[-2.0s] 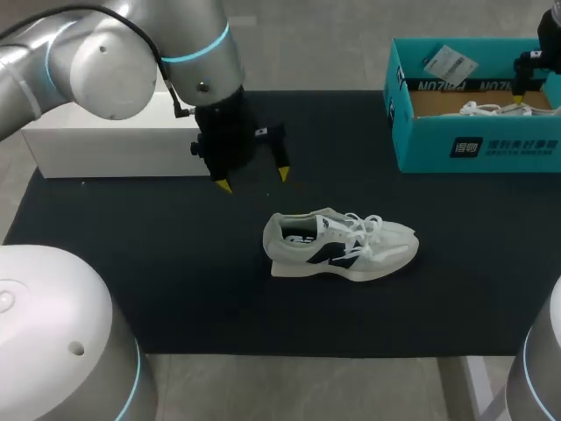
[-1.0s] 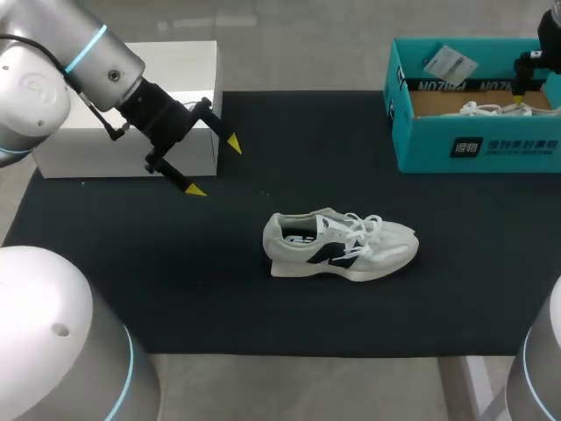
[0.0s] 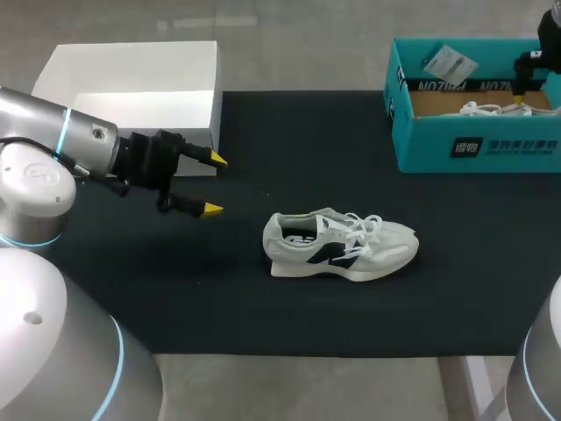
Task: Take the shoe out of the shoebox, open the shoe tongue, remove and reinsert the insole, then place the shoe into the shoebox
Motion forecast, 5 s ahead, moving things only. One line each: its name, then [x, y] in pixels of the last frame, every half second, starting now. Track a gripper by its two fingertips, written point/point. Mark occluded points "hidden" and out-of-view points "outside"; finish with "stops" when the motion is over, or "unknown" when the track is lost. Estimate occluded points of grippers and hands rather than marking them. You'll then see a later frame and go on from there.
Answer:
robot's left gripper: [225, 169]/[221, 208] [228, 192]/[227, 230] [253, 221]/[255, 256] [276, 231]/[276, 264] [289, 233]/[288, 267] [294, 237]/[294, 270] stops
robot's right gripper: [518, 103]/outside [518, 103]/outside [518, 103]/outside [518, 103]/outside [518, 103]/outside [518, 103]/outside [518, 103]/outside [491, 107]/[537, 104] [436, 132]/[483, 130] [419, 149]/[467, 146] [415, 148]/[462, 144]

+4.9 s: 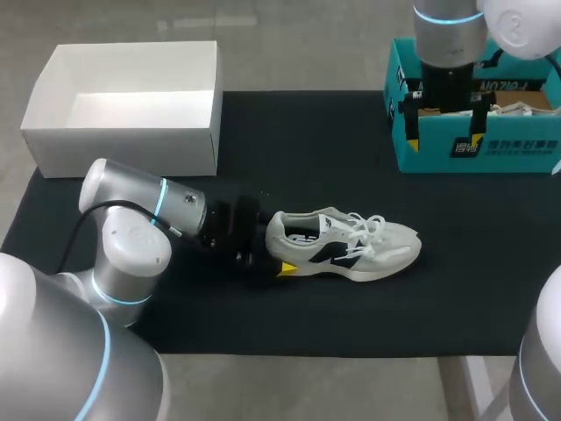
robot's right gripper: [418, 149]/[466, 145] [386, 158]/[434, 159] [347, 175]/[395, 174] [307, 207]/[355, 203] [312, 226]/[357, 215] [329, 236]/[353, 230] [356, 226]/[358, 226] [401, 227]/[403, 227] [413, 233]/[415, 233] [400, 237]/[425, 237] [364, 199]/[411, 199]

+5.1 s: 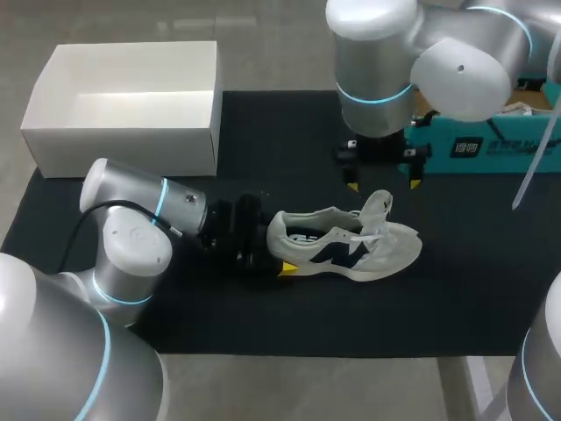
robot's right gripper: [360, 190]/[408, 188] [347, 184]/[392, 166] [342, 187]/[374, 156] [341, 182]/[345, 169] [334, 181]/[334, 181] [323, 209]/[323, 209] [319, 213]/[319, 213] [318, 213]/[318, 213] [320, 220]/[320, 219] [325, 236]/[325, 236] [328, 234]/[328, 234]

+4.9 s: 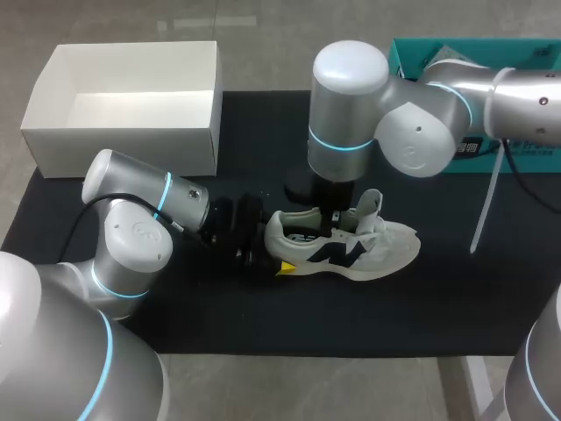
black insole with white logo: [342, 246] [341, 244] [341, 244] [341, 246] [339, 244] [331, 224] [323, 203] [316, 180] [309, 151] [311, 120] [304, 119]
robot's right gripper: [328, 235]/[328, 235] [325, 238]/[327, 229] [325, 249]/[326, 235] [327, 246]/[327, 244] [325, 237]/[325, 236] [329, 207]/[329, 206] [322, 184]/[322, 184] [309, 165]/[309, 165] [310, 133]/[310, 132] [315, 104]/[315, 104] [315, 103]/[316, 102]

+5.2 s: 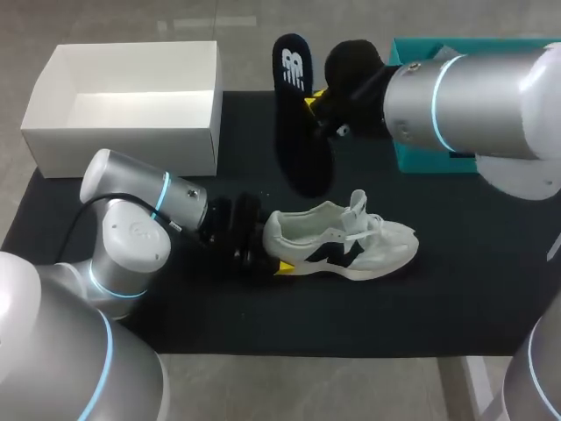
black insole with white logo: [302, 118] [296, 132] [308, 134] [319, 153] [343, 156] [358, 158] [365, 159] [373, 160] stops
robot's left gripper: [294, 236]/[293, 268] [293, 236]/[293, 268] [293, 236]/[293, 268] [293, 236]/[293, 268] [293, 236]/[293, 268] [294, 236]/[293, 268] [293, 236]/[293, 268] [293, 236]/[293, 268] [290, 234]/[290, 267] [277, 229]/[277, 264] [264, 216]/[267, 252]
robot's right gripper: [309, 104]/[309, 104] [312, 115]/[312, 115] [321, 114]/[322, 113] [333, 128]/[333, 128] [359, 136]/[359, 136] [379, 130]/[380, 130] [388, 133]/[389, 132] stops

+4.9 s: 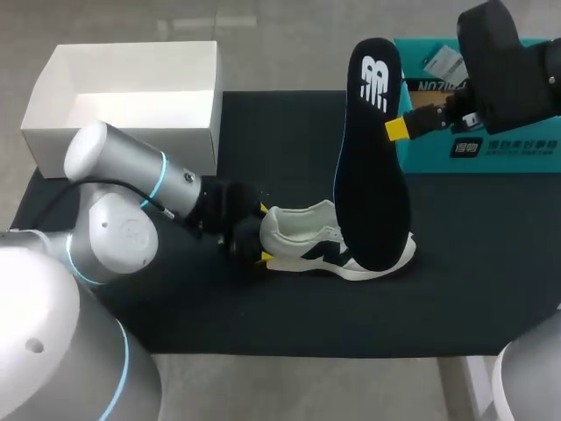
robot's left gripper: [269, 222]/[271, 257] [257, 209]/[259, 246] [257, 208]/[259, 245] [246, 205]/[246, 242] [244, 198]/[241, 236] [240, 198]/[238, 236] [258, 196]/[254, 232] [267, 203]/[263, 240] stops

